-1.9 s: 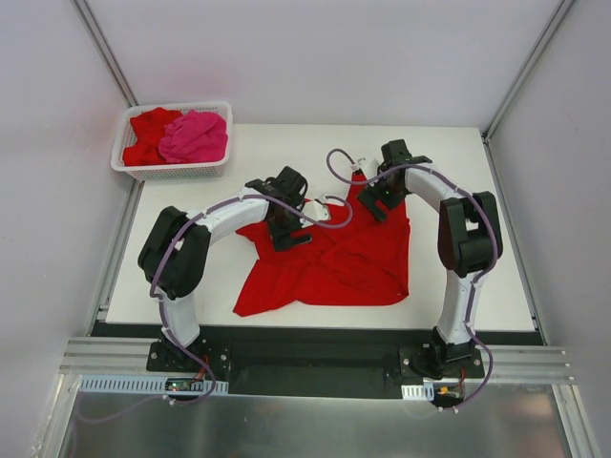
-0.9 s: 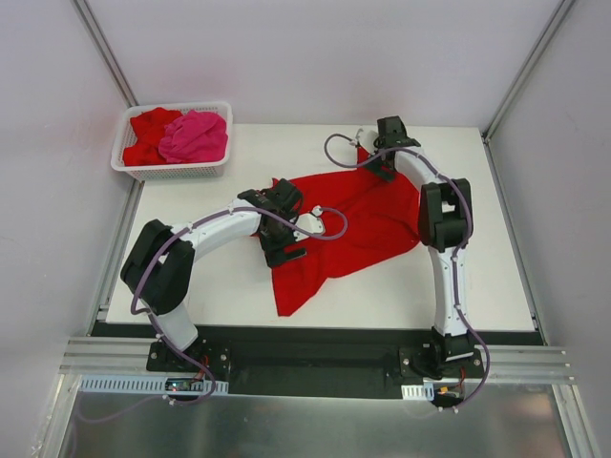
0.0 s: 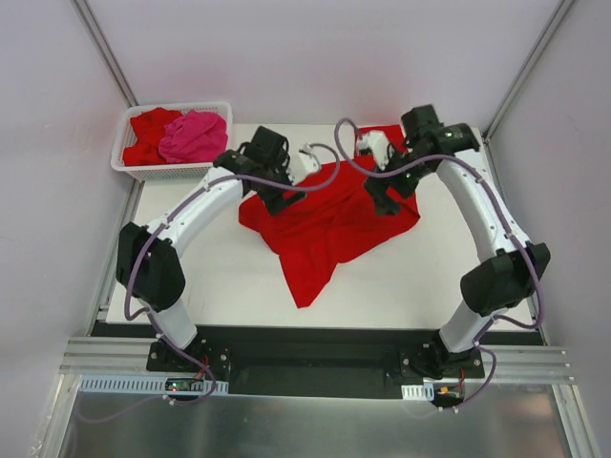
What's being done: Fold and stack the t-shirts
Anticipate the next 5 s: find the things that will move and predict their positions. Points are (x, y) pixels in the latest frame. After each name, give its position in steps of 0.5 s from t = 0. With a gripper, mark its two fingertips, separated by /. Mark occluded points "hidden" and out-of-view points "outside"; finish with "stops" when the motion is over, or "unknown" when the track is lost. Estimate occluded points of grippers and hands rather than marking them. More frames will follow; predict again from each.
red t-shirt: (336, 206) (336, 206) (335, 206) (335, 206) (335, 206) (341, 217) (346, 227) (346, 225) stops
robot's left gripper: (270, 181)/(283, 208) (256, 186)/(269, 207) (254, 189)/(266, 211) (252, 192)/(265, 214) (251, 192)/(264, 213) (252, 187)/(265, 209) (249, 190)/(261, 213) (249, 190)/(261, 212) (276, 136)/(290, 158) (291, 164)/(300, 186) (289, 165)/(295, 187)
robot's right gripper: (378, 215)/(392, 190) (374, 243)/(388, 221) (369, 231)/(382, 211) (372, 230)/(380, 218) (381, 222)/(382, 222) (416, 280)/(419, 271) (404, 237)/(416, 212) (399, 221)/(411, 199) (400, 222)/(412, 200) (403, 226)/(416, 204) (403, 246)/(412, 223)

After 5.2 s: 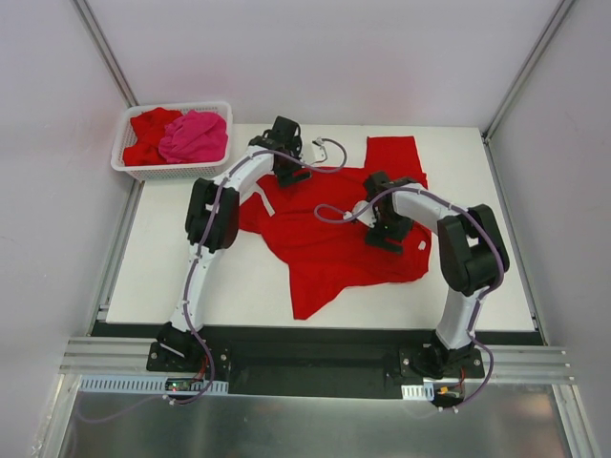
red t-shirt: (342, 221) (329, 216) (324, 214) (323, 214) (323, 214) (325, 215) (331, 221) (337, 232) (337, 232) (336, 229) (334, 228)
robot's left gripper: (282, 160)/(288, 182) (255, 151)/(263, 173) (246, 140)/(257, 167) (243, 125)/(259, 155) (281, 147)/(296, 171) (309, 157)/(319, 183) (315, 156)/(326, 182) (315, 156)/(325, 182) (297, 186)/(306, 212) (272, 189)/(283, 216) (262, 175)/(274, 201)
robot's right gripper: (400, 254)/(409, 231) (398, 274)/(402, 250) (375, 254)/(380, 227) (350, 261)/(356, 235) (334, 279)/(340, 259) (351, 280)/(351, 280) (375, 310)/(375, 310) (377, 297)/(380, 274) (369, 255)/(381, 229) (369, 242)/(382, 216) (372, 281)/(381, 256)

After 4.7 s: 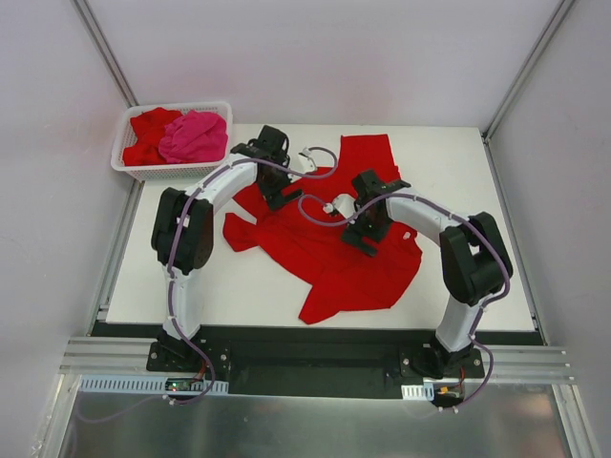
robot's left gripper: (269, 181)/(280, 207) (259, 169)/(272, 197) (254, 157)/(268, 186) (251, 159)/(266, 188) (247, 171)/(262, 200) (247, 173)/(262, 201) (247, 174)/(262, 202) (244, 174)/(259, 202) stops
robot's right gripper: (368, 256)/(380, 230) (370, 285)/(379, 260) (368, 295)/(376, 268) (371, 251)/(384, 222) (407, 213)/(426, 189) (406, 211)/(429, 193) (394, 212)/(418, 203) (402, 218)/(410, 214) (411, 216)/(411, 216) (424, 213)/(424, 213) (416, 192)/(437, 178)

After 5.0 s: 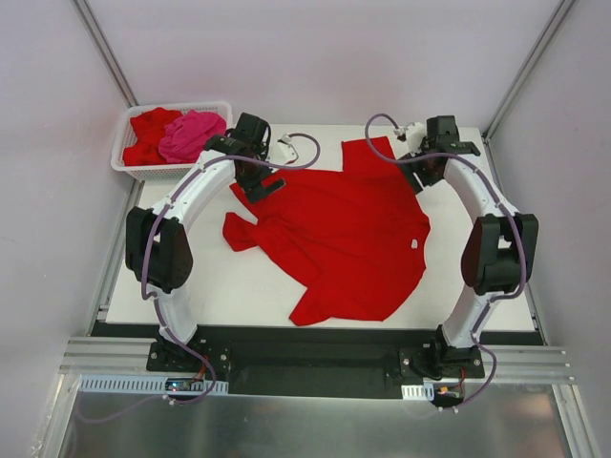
red t-shirt: (337, 232) (337, 232) (337, 232) (338, 229) (345, 215) (352, 203) stops
robot's left gripper: (243, 170)/(259, 199) (244, 171)/(260, 199) (242, 174)/(258, 202) (241, 175)/(257, 203) (241, 176)/(257, 203) (240, 174)/(256, 203) (246, 168)/(262, 196) (250, 172)/(267, 198) (238, 186)/(256, 213) (236, 189)/(253, 216) (234, 189)/(251, 217)
robot's right gripper: (414, 189)/(435, 175) (376, 189)/(390, 180) (363, 209)/(376, 199) (374, 203)/(386, 190) (372, 183)/(382, 164) (378, 164)/(384, 143) (384, 187)/(394, 171) (380, 277)/(383, 272) (361, 260)/(364, 255) (361, 244)/(364, 237) (355, 245)/(360, 233)

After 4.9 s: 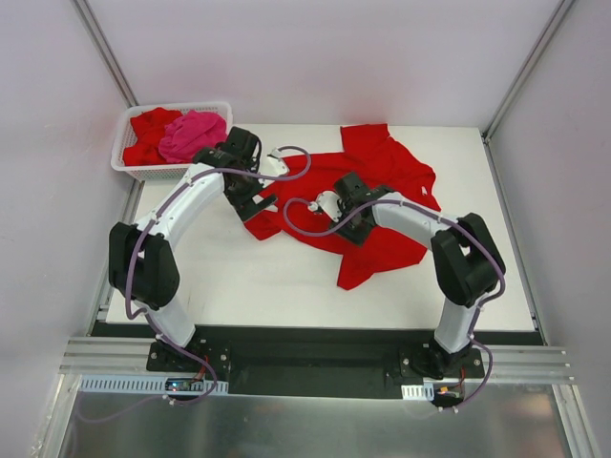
robot's left gripper: (234, 189)/(251, 217) (233, 191)/(249, 219) (233, 191)/(249, 220) (233, 190)/(249, 218) (233, 190)/(249, 219) (232, 191)/(248, 219) (255, 166)/(271, 192) (266, 184)/(279, 208) (266, 174)/(275, 200) (252, 160)/(260, 187) (255, 150)/(262, 177)
robot's right gripper: (355, 244)/(360, 232) (357, 244)/(357, 244) (375, 257)/(375, 257) (384, 322)/(386, 304) (393, 263)/(406, 244) (416, 210)/(433, 198) (414, 230)/(429, 220) (410, 240)/(425, 232) (410, 249)/(423, 240) stops

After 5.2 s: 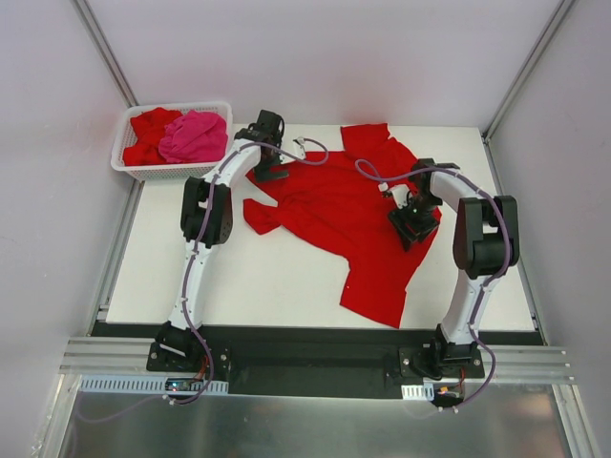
robot's left gripper: (256, 150)/(262, 178) (252, 142)/(254, 171) (242, 137)/(244, 166) (229, 121)/(236, 149) (240, 142)/(257, 169) (255, 182)/(266, 202) (256, 201)/(258, 205) (251, 199)/(257, 212) (252, 191)/(259, 206) (255, 194)/(259, 202) (250, 204)/(251, 205)
robot's right gripper: (406, 250)/(418, 242) (406, 258)/(418, 249) (419, 270)/(429, 257) (416, 268)/(432, 248) (413, 256)/(424, 243) (417, 251)/(425, 243) (417, 251)/(426, 243) (415, 252)/(425, 244) stops

